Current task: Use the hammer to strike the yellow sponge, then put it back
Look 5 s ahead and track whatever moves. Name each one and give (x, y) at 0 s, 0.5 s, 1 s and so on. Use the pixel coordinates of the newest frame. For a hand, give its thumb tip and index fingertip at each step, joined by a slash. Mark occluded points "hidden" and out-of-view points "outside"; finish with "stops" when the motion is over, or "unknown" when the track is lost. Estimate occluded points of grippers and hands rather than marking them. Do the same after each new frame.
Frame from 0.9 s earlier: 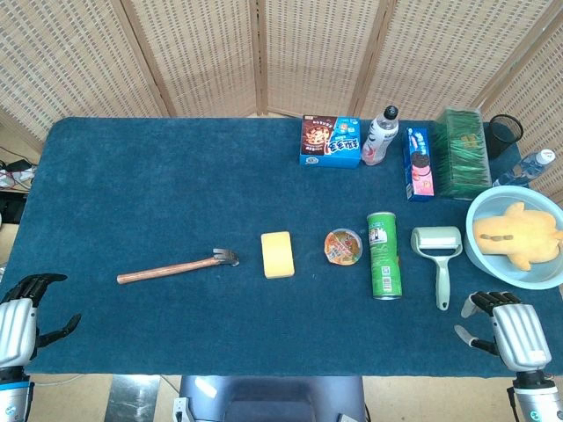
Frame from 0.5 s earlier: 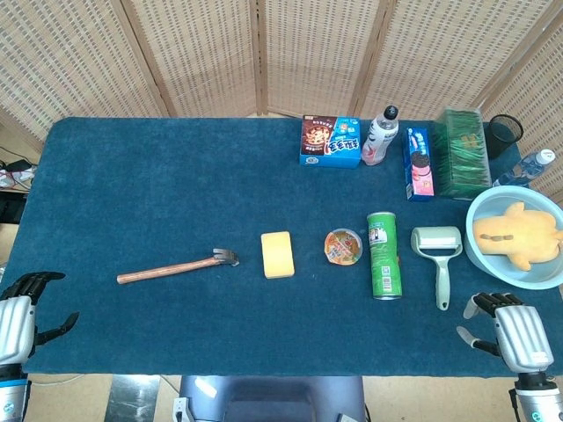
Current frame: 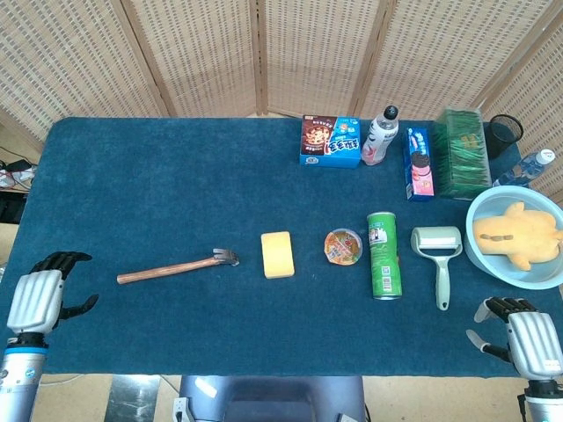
wooden-handled claw hammer: (180, 266) (180, 266) (180, 266) (180, 264) (177, 256) (182, 243) (205, 233) (224, 235) (218, 242) (213, 231) (214, 244)
left robot hand: (98, 295)/(92, 258) (154, 276)/(158, 245) (191, 275)/(198, 247) (206, 271)/(212, 250) (207, 258)/(214, 242) (214, 247)/(223, 232) (236, 241)/(247, 227) (255, 244)/(266, 231) (249, 251)/(259, 237) (245, 237)/(256, 222) (244, 251)/(254, 237)
right robot hand: (467, 331)/(477, 320) (475, 332)/(485, 321) (481, 334)/(491, 323) (494, 337)/(505, 327) (501, 340)/(513, 330) (501, 341)/(513, 331) (506, 341)/(518, 332) (515, 344)/(528, 334) (516, 345)/(530, 335) (513, 343)/(525, 333) (516, 345)/(530, 336)

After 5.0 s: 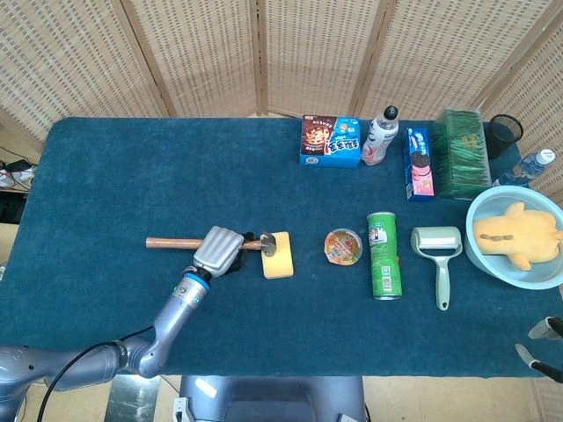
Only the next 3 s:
wooden-handled claw hammer: (214, 244) (210, 229) (162, 238) (127, 249) (138, 253) (168, 246) (169, 240)
left robot hand: (244, 251)/(254, 237) (239, 231)/(245, 215) (194, 237)/(200, 222) (160, 251)/(165, 236) (170, 261)/(173, 236) (192, 274)/(193, 217) (157, 280)/(152, 219)
right robot hand: (516, 345)/(530, 336) (514, 344)/(527, 334) (502, 339)/(514, 329) (489, 334)/(499, 324) (488, 334)/(498, 323) (492, 333)/(503, 323) (479, 324)/(489, 314)

